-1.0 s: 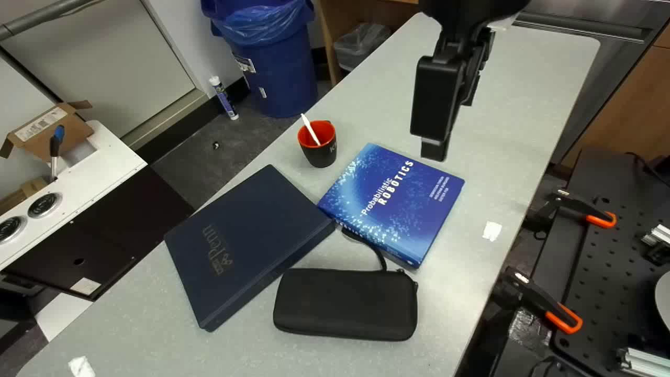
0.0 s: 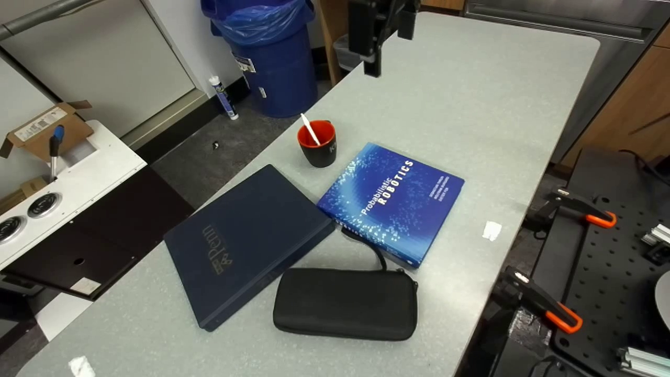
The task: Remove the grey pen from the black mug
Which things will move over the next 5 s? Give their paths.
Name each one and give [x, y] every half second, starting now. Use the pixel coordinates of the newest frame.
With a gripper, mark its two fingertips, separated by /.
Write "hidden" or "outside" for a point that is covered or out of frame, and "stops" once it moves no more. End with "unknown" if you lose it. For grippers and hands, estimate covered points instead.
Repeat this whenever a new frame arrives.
light grey pen: [314, 136] [314, 136] [314, 136] [314, 136] [314, 136] [314, 136] [314, 136] [311, 137] [305, 123] [332, 74] [365, 96]
black robot gripper: [373, 74]/[405, 38] [347, 74]/[381, 43] [336, 83]/[371, 53] [313, 101]/[347, 74] [290, 118]/[323, 94] [282, 128]/[315, 105] [292, 133]/[316, 116] [298, 126]/[304, 121] [290, 108]/[296, 104] [316, 57]/[322, 53] [350, 83]/[357, 78]

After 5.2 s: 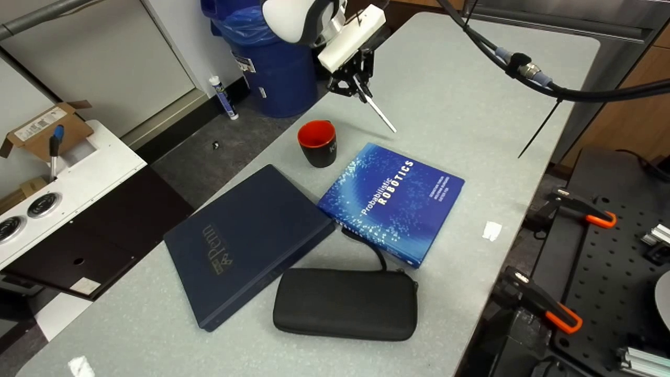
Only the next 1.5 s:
black robot gripper: [364, 102]/[371, 96] [353, 102]/[368, 91] [342, 102]/[365, 85] [333, 103]/[362, 81]

